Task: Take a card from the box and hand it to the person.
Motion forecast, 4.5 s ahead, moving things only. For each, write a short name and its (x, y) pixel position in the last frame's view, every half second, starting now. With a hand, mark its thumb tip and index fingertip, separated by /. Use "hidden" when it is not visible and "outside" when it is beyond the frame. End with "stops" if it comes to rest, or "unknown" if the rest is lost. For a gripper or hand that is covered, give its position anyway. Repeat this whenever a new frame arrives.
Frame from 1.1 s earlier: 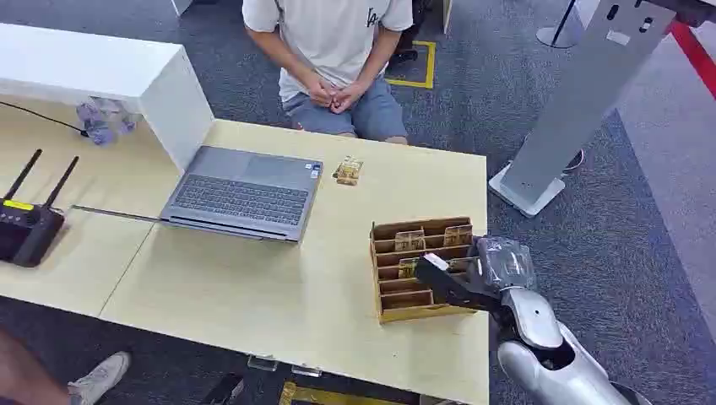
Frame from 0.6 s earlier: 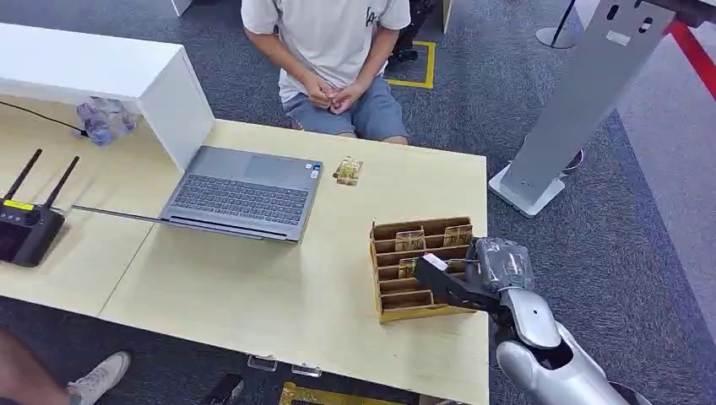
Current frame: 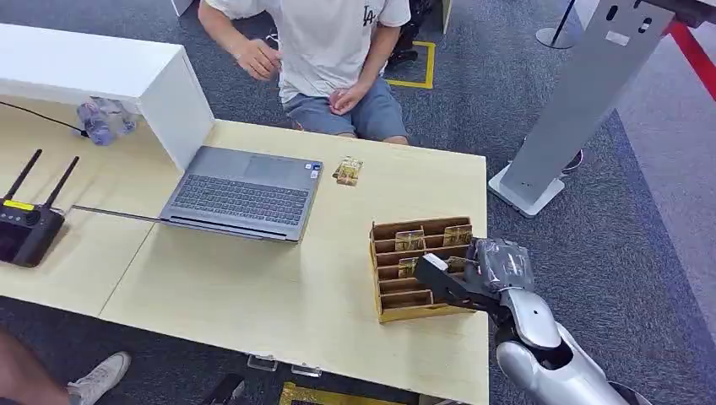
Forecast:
gold card: (459, 266) (473, 233) (470, 187) (431, 208) (389, 187) (357, 171) (364, 174) (371, 178) stops
robot hand: (465, 270)/(470, 257) (486, 235)/(489, 224) (489, 200)/(492, 190) (455, 220)/(461, 211) (439, 248)/(463, 199) (427, 274)/(465, 194) (430, 295)/(462, 221) (433, 317)/(460, 248) (439, 323)/(467, 259) (445, 320)/(479, 261)
human hand on the left: (280, 56)/(276, 70) (144, 121)/(138, 130) (162, 119)/(162, 130) (157, 120)/(156, 130) (150, 120)/(151, 130) (144, 120)/(147, 130) (143, 123)/(143, 132) (142, 125)/(139, 134) stops
human hand on the right: (333, 96)/(333, 110) (360, 97)/(367, 111) (401, 163)/(425, 182) (370, 208)/(418, 220) (352, 179)/(381, 189) (333, 156)/(345, 165) (307, 154)/(316, 165) (282, 152)/(286, 166) (269, 151)/(272, 169) (264, 150)/(270, 171)

